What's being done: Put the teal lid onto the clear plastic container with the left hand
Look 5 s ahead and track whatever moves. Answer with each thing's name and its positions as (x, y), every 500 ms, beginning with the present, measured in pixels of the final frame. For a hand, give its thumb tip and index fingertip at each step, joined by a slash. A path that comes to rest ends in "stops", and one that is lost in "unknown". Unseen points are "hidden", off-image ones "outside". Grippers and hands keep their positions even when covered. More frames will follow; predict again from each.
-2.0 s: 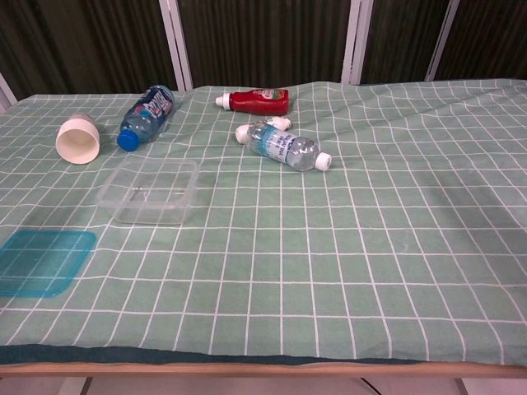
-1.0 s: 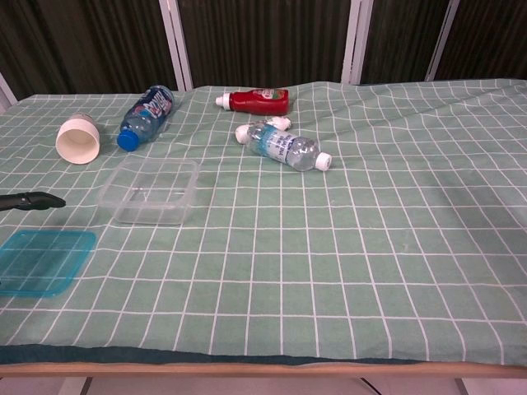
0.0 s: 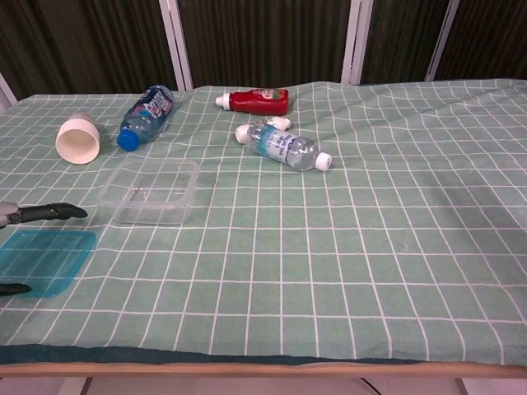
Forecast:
teal lid: (35, 263) (35, 263) (35, 263) (33, 260) (26, 259) (16, 198) (72, 162) (117, 153) (134, 164) (137, 173) (135, 179)
left hand: (30, 289)/(87, 215) (38, 296)/(95, 223) (40, 297)/(95, 227) (40, 294)/(94, 220) (30, 294)/(87, 218) (23, 234)/(78, 152) (83, 193)/(131, 121) (132, 180)/(174, 119) (151, 189)/(189, 132) (154, 200)/(193, 144) (152, 205)/(190, 150)

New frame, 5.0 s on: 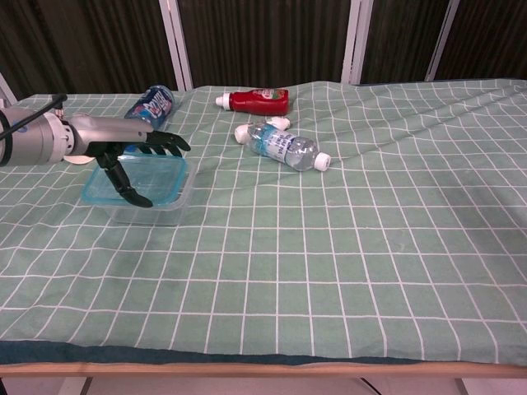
robot's left hand: (149, 192) (152, 192) (155, 192) (157, 191) (155, 194) (154, 198) (156, 204) (165, 195) (167, 181) (169, 176) (171, 169)

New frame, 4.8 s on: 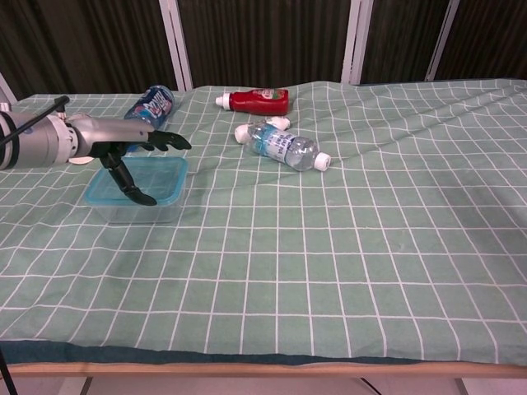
left hand: (156, 203)/(191, 148) (144, 193)/(186, 128) (145, 208)/(187, 145) (140, 215)/(184, 153) (140, 216)/(183, 155) (127, 196)/(171, 129) (102, 210)/(147, 146) (98, 212)/(142, 148) (96, 213)/(138, 150) (95, 212)/(139, 147) (86, 219)/(136, 146)

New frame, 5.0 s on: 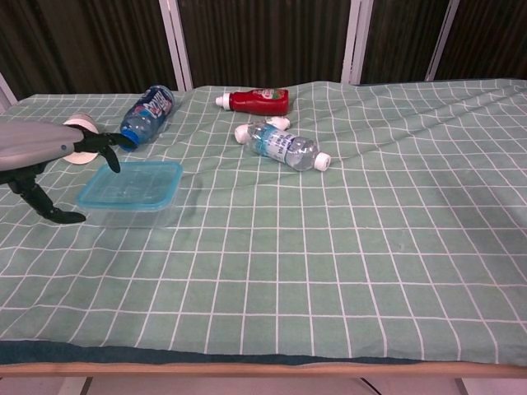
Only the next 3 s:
left hand: (86, 219)/(136, 146) (82, 238)/(135, 165) (79, 244)/(133, 173) (77, 247)/(131, 174) (79, 248)/(130, 176) (78, 249)/(129, 177) (76, 212)/(126, 134)

